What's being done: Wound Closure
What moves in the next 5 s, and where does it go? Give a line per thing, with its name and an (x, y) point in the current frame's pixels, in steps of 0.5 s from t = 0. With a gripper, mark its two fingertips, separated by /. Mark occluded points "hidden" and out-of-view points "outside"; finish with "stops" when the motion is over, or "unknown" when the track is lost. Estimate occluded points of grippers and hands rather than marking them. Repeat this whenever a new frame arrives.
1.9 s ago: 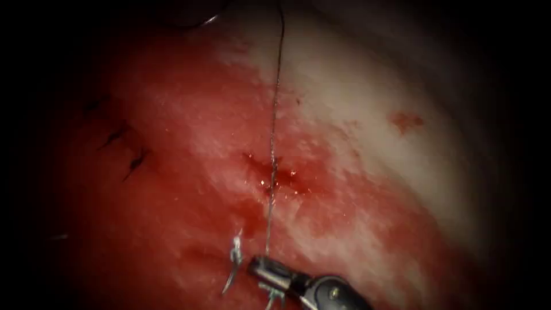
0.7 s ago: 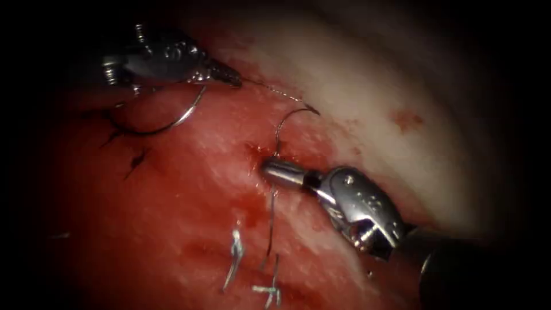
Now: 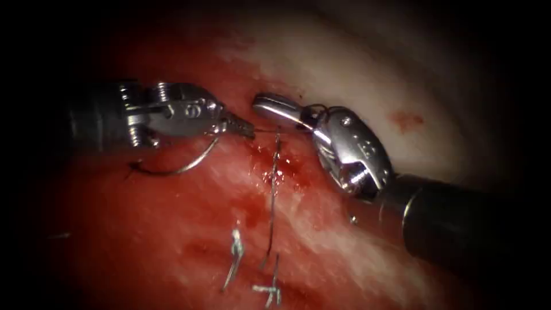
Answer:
curved suture needle: (178, 163) (187, 166) (185, 153) (186, 155) (186, 156) (182, 158) (173, 172) (164, 186) (155, 197) (105, 188) (144, 170)
dark suture thread: (280, 151) (280, 152) (277, 155) (279, 167) (278, 174) (277, 179) (273, 186) (270, 192) (269, 194) (253, 208) (241, 228)
short suture tail: (272, 220) (272, 220) (272, 220) (272, 220) (272, 220) (271, 217) (271, 217) (270, 218) (270, 219) (276, 208) (278, 194)
left gripper: (255, 131)/(253, 137) (264, 134)/(263, 140) (263, 125)/(261, 131) (263, 131)/(261, 137) (262, 134)/(259, 140) (257, 138)/(255, 144) (248, 153)/(245, 159) (238, 168)/(235, 174) (232, 174)/(231, 181) (214, 206)/(212, 213) (198, 256)/(195, 262)
right gripper: (257, 98)/(253, 106) (267, 94)/(263, 117) (274, 127)/(278, 140) (259, 182)/(277, 206) (261, 209)/(284, 229) (253, 223)/(277, 241) (254, 229)/(270, 242) (256, 236)/(263, 242) (256, 239)/(262, 243) (266, 226)/(272, 232) (272, 205)/(279, 211)

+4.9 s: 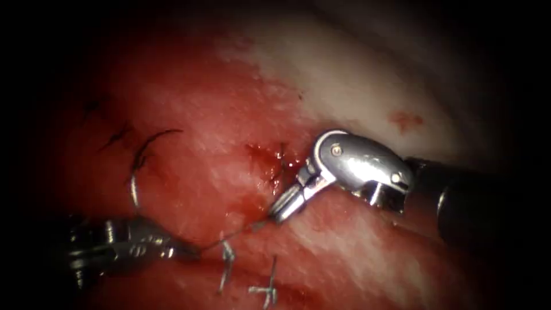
curved suture needle: (145, 164) (143, 195) (140, 199) (141, 207) (121, 220) (106, 224) (102, 224) hidden hidden hidden (153, 101)
dark suture thread: (241, 229) (238, 226) (241, 220) (245, 208) (239, 205) (235, 212) (234, 214) (240, 206) (246, 184) (265, 141) (285, 113)
short suture tail: (277, 199) (281, 173) (294, 152) (300, 124) (298, 115) (300, 119) (302, 121) (303, 106) (297, 96) (291, 99) (291, 99)
left gripper: (201, 251)/(199, 257) (184, 276)/(182, 282) (180, 282)/(177, 289) (177, 288)/(174, 295) (168, 301)/(166, 307) outside outside outside (167, 217)/(166, 230) (203, 149)/(201, 162) (233, 97)/(231, 107)
right gripper: (269, 214)/(276, 220) (283, 166)/(288, 172) (300, 138)/(305, 144) (295, 111)/(298, 119) (292, 105)/(294, 112) (295, 107)/(296, 115) (298, 107)/(299, 115) (306, 81)/(305, 108) (322, 46)/(317, 93) (298, 76)/(293, 115) (261, 105)/(257, 131)

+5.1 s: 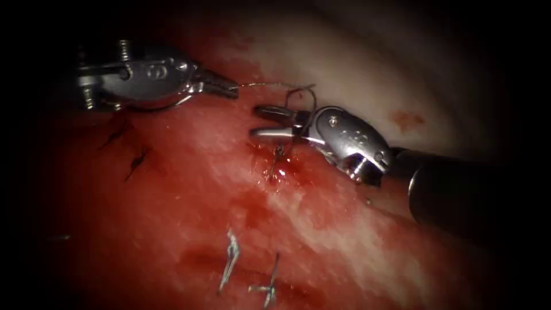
curved suture needle: (153, 101) (180, 111) (180, 112) (174, 115) (176, 119) (173, 117) (163, 116) (160, 114) (165, 94) (179, 68) (181, 57)
dark suture thread: (288, 108) (292, 116) (290, 123) (287, 126) (287, 127) (285, 124) (281, 119) (275, 121) (272, 122) (277, 114) (276, 115)
short suture tail: (291, 99) (291, 99) (290, 98) (289, 97) (287, 97) (286, 97) (284, 87) (292, 106) (296, 134) (289, 170) (280, 187)
left gripper: (238, 86)/(237, 96) (258, 100)/(256, 108) (269, 123)/(267, 131) (274, 140)/(273, 148) (277, 144)/(275, 152) (273, 140)/(271, 149) (264, 142)/(262, 151) (245, 119)/(244, 128) (237, 83)/(235, 90) (246, 51)/(243, 58) (248, 40)/(246, 47)
right gripper: (254, 110)/(250, 133) (260, 107)/(254, 133) (274, 89)/(257, 122) (285, 81)/(262, 104) (281, 89)/(272, 96) (278, 91)/(276, 96) (273, 85)/(271, 90) (279, 111)/(276, 116) (282, 147)/(279, 153) (282, 174)/(279, 181) (267, 190)/(267, 199)

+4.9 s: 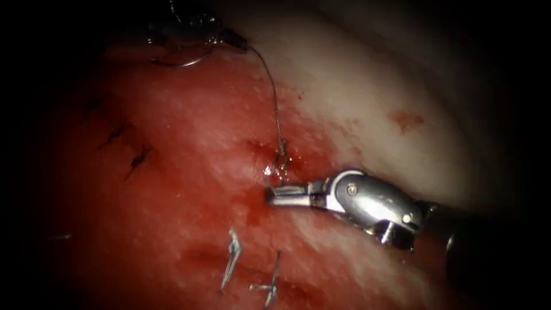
curved suture needle: (180, 60) (186, 44) (191, 30) (188, 31) (175, 44) (162, 57) (138, 64) (137, 67) stops
dark suture thread: (277, 116) (270, 112) (264, 111) (265, 116) (271, 117) (277, 119) (271, 125) stops
short suture tail: (282, 188) (276, 186) (271, 187) (270, 199) (271, 205) (273, 211) stops
left gripper: (248, 43)/(245, 50) (250, 30)/(248, 37) (253, 18)/(251, 25) (254, 17)/(252, 24) (242, 23)/(240, 29) (231, 29)/(228, 35) (212, 30)/(210, 37) (214, 31)/(212, 38) (215, 31)/(214, 40) (219, 30)/(217, 40) (221, 30)/(220, 40)
right gripper: (268, 191)/(268, 201) (263, 185)/(262, 193) (260, 184)/(258, 192) (263, 200)/(261, 212) (267, 202)/(271, 233) (271, 203)/(282, 253) (305, 137)/(315, 182) (274, 121)/(279, 165) (244, 104)/(244, 148) (232, 103)/(230, 147) (223, 106)/(220, 147)

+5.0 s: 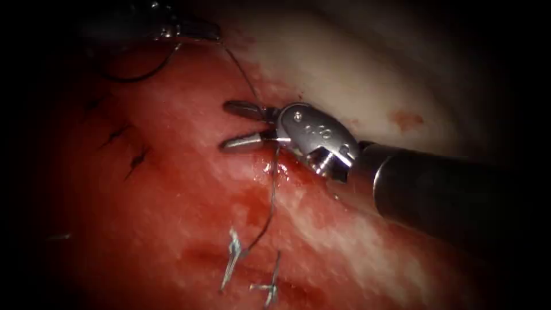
curved suture needle: (137, 71) (150, 70) (174, 73) (201, 74) (202, 63) stops
dark suture thread: (271, 127) (277, 104) (289, 90) (303, 93) (305, 86) stops
left gripper: (221, 30)/(220, 40) (231, 32)/(230, 42) (249, 41)/(247, 50) (265, 35)/(262, 63) (246, 8)/(241, 69) (255, 132)/(248, 156) (276, 185)/(254, 216) (281, 205)/(257, 235) (282, 224)/(261, 246) (283, 237)/(264, 253) (279, 223)/(266, 237)
right gripper: (223, 106)/(220, 147) (263, 100)/(257, 146) (321, 97)/(315, 146) (375, 106)/(373, 153) (377, 114)/(374, 160) (365, 127)/(362, 177) (362, 127)/(360, 178) (360, 128)/(357, 179) (357, 130)/(354, 181) (347, 132)/(343, 183) (307, 132)/(304, 183)

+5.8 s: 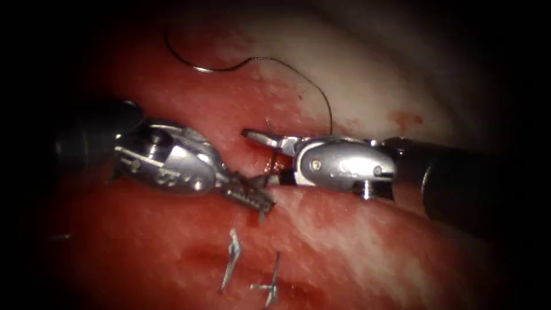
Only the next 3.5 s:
short suture tail: (268, 179) (257, 171) (246, 163) (237, 111) (227, 91) stops
left gripper: (274, 201)/(269, 211) (263, 195)/(258, 204) (252, 188)/(247, 198) (246, 128)/(242, 136) (237, 87)/(216, 120) (209, 59)/(186, 104) (231, 98)/(221, 133) (237, 126)/(228, 167)
right gripper: (243, 133)/(240, 183) (247, 135)/(243, 186) (251, 137)/(246, 189) (356, 128)/(345, 180) (396, 126)/(383, 177) (391, 123)/(376, 175) (349, 144)/(342, 169) (332, 124)/(326, 158)

